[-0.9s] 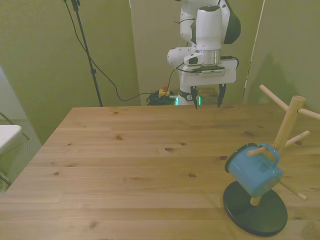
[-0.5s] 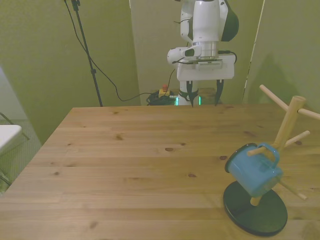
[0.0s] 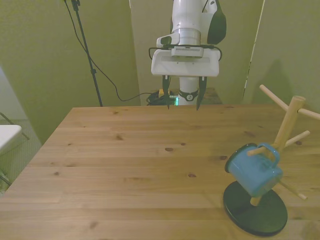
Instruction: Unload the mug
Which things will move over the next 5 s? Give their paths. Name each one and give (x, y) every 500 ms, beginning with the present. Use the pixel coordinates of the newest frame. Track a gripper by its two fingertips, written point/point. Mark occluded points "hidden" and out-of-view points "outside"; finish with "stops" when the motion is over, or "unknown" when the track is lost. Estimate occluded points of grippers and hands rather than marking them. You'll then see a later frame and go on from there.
blue enamel mug: (254, 170) (254, 170) (254, 170) (254, 170) (254, 170) (254, 170) (254, 170) (255, 169) (252, 163) (252, 158) (249, 151)
gripper: (171, 106)/(197, 107) (173, 122)/(203, 122) (191, 154)/(225, 150) (204, 164)/(238, 158) (210, 182)/(244, 173) (218, 183)/(251, 172) (225, 179)/(247, 171) (232, 176)/(241, 172) (234, 173)/(235, 173) (236, 166)/(236, 166) (234, 159)/(234, 159)

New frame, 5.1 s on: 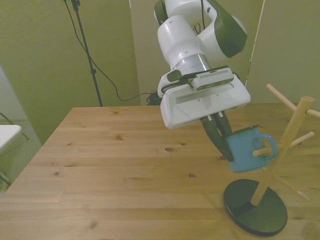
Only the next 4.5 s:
blue enamel mug: (249, 149) (225, 149) (192, 139) (165, 131) (167, 133) (170, 134) (169, 143) stops
gripper: (233, 158)/(233, 158) (211, 157)/(211, 157) (158, 157)/(158, 157) (155, 132)/(155, 132) (162, 130)/(162, 130) (159, 134)/(159, 134) (157, 144)/(157, 144) (158, 145)/(158, 145) (154, 143)/(158, 143) (147, 133)/(160, 134)

